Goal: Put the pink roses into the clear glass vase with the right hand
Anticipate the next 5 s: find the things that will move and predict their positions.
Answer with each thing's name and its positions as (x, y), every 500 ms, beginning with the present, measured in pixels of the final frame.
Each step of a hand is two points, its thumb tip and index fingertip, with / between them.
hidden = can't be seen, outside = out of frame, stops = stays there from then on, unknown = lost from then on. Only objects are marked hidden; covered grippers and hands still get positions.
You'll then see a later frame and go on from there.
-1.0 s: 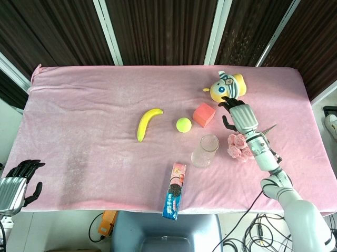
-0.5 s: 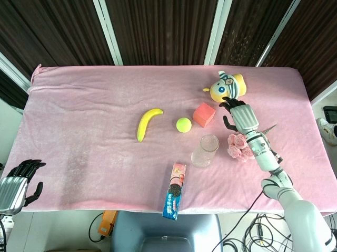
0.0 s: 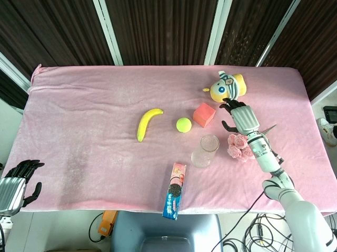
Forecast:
pink rose bouquet: (246, 145) (246, 145) (246, 145) (250, 148) (252, 152) (262, 141) (264, 125) (258, 129) (251, 133) (242, 133) (230, 134)
right robot hand: (223, 121)/(220, 107) (243, 131)/(242, 106) (253, 151)/(249, 124) (254, 159)/(247, 131) (253, 166)/(251, 143) (263, 158)/(262, 130) (265, 143)/(271, 112) (250, 145)/(254, 107) (240, 149)/(243, 117) (231, 146)/(234, 117) (223, 148)/(224, 118)

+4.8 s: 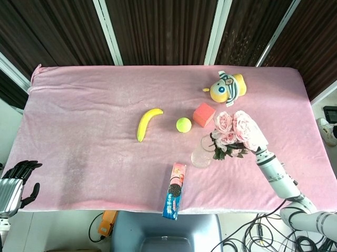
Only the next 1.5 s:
pink rose bouquet: (236, 134) (222, 133) (222, 134) (223, 135)
right robot hand: (226, 146)/(229, 120) (219, 151)/(217, 115) (222, 153)/(224, 111) (238, 160)/(243, 118)

